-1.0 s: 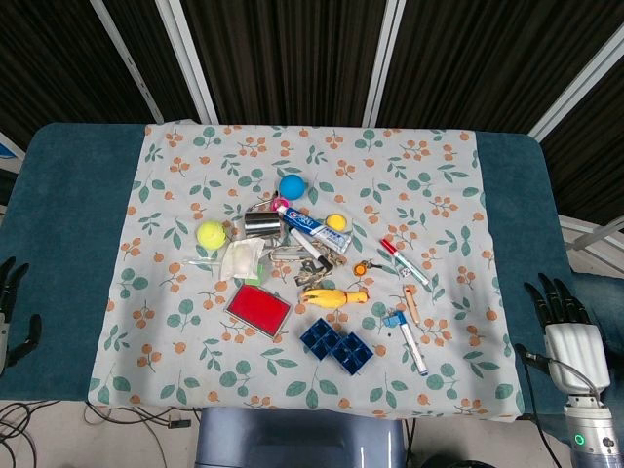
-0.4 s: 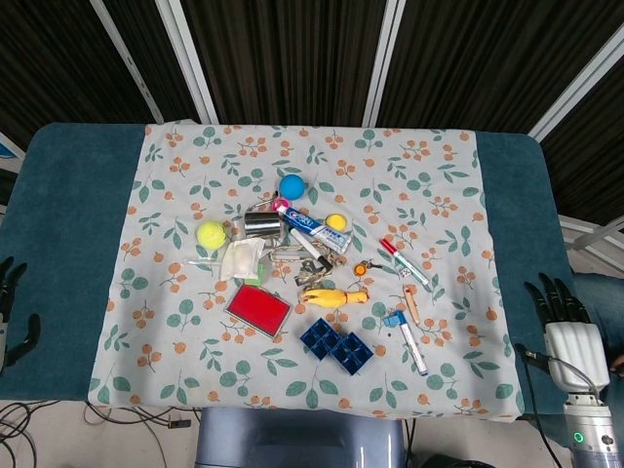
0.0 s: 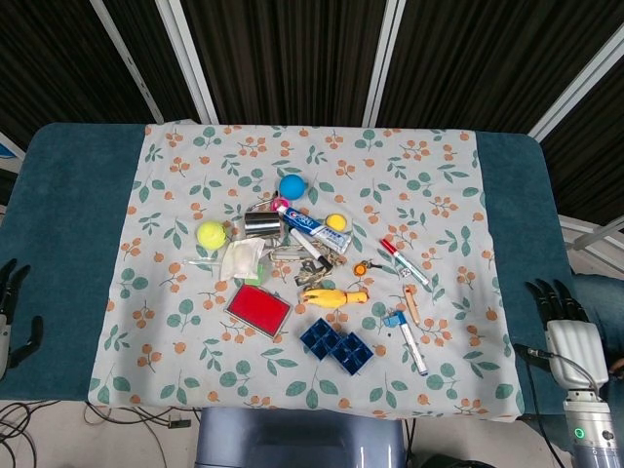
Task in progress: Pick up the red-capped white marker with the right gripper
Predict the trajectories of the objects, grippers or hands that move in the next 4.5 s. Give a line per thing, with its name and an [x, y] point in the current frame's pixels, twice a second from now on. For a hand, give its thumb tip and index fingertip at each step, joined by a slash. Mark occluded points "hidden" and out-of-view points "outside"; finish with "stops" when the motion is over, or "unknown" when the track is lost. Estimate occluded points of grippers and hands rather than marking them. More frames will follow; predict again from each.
red-capped white marker: [405, 261] [405, 261] [405, 261] [405, 261] [405, 261] [405, 261] [405, 261] [401, 260] [391, 248] [392, 228]
right robot hand: [515, 344]/[527, 283] [474, 306]/[476, 256] [425, 286]/[428, 251] [410, 283]/[414, 255] [410, 281]/[414, 257] [411, 277]/[414, 262] [411, 274]/[415, 266] [407, 271]/[411, 265] [402, 265]/[404, 255] [401, 254]/[405, 243]

